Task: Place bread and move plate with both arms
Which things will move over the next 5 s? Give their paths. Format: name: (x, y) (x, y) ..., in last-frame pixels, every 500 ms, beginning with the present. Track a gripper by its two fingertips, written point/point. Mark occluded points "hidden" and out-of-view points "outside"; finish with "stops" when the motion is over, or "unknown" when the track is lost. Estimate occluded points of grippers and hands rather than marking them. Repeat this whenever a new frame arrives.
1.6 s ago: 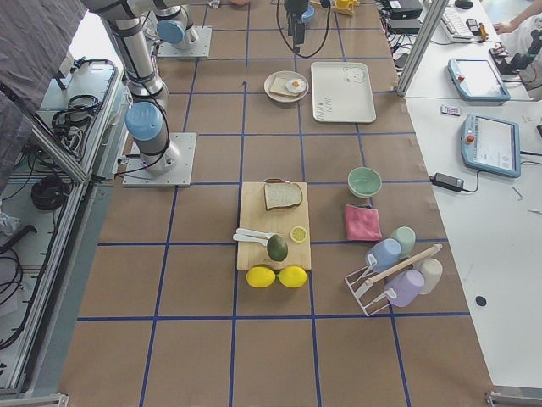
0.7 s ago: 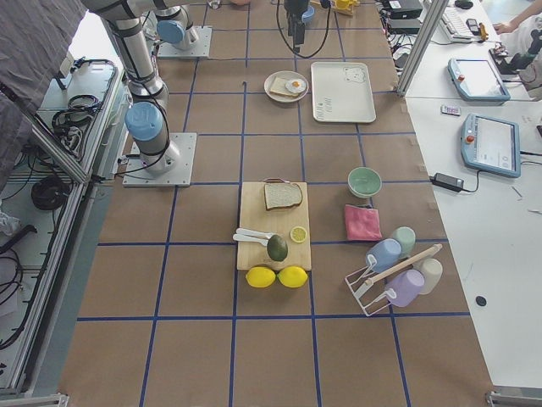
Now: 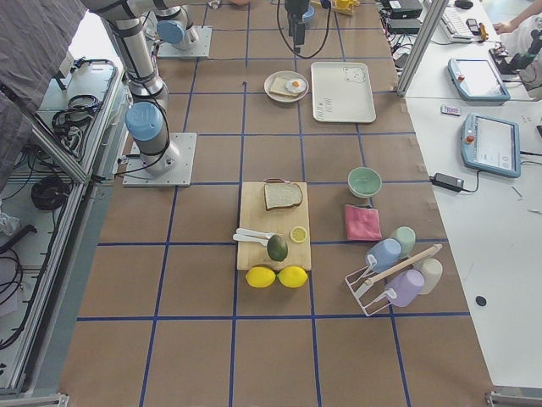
robot's right gripper: (292, 37)/(297, 53) (293, 37)/(297, 53) (293, 36)/(298, 53) (297, 45)/(300, 61) (301, 92)/(302, 114) (294, 151)/(299, 176) (289, 178)/(292, 202) (285, 187)/(288, 209) (284, 192)/(286, 209) (282, 201)/(282, 204) (279, 203)/(279, 204)

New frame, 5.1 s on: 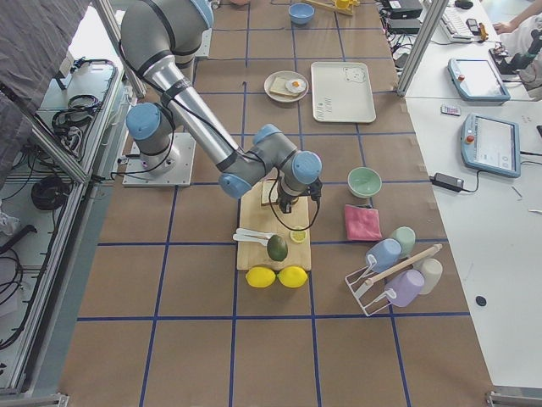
bread slice with dark crust: (280, 192) (287, 164) (293, 136) (299, 108) (295, 89) (291, 70) (289, 70) (289, 76) (288, 76) stops
robot's left gripper: outside outside outside outside outside outside outside outside outside outside/(283, 4) (285, 14)/(290, 22)
robot's right gripper: (279, 202)/(279, 203) (280, 192)/(280, 192) (286, 164)/(286, 165) (299, 106)/(299, 107) (296, 59)/(296, 59) (289, 65)/(289, 66) (290, 74)/(290, 75) (288, 78)/(288, 78) (286, 75)/(286, 76) (286, 77)/(286, 78) (295, 70)/(295, 81)

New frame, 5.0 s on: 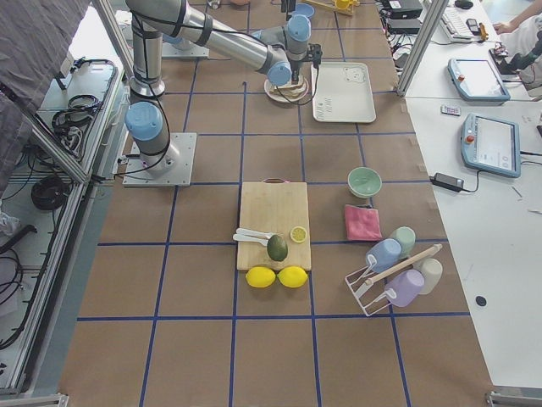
bread slice with dark crust: (288, 81) (288, 81) (288, 81) (288, 80) (292, 79) (296, 78) (304, 71) (316, 69) (328, 75) (338, 81) (339, 81)
round white plate: (286, 86) (286, 86) (286, 86) (286, 86) (290, 85) (294, 83) (301, 77) (313, 75) (327, 81) (337, 86) (338, 87)
pale bread slice: (284, 86) (284, 86) (284, 86) (284, 86) (289, 85) (294, 84) (302, 78) (315, 76) (327, 83) (337, 88) (338, 88)
robot's left gripper: (284, 13)/(289, 21) (286, 40)/(293, 47) (285, 58)/(292, 65) (285, 68)/(289, 73) (286, 72)/(288, 75) (288, 72)/(288, 72) (294, 64)/(294, 64) (314, 57)/(315, 58) (329, 67)/(330, 67) (330, 71)/(330, 71) (323, 52)/(329, 57)
robot's right gripper: (293, 71)/(293, 82) (314, 49)/(315, 68) (302, 44)/(308, 63) (296, 44)/(301, 62) stops

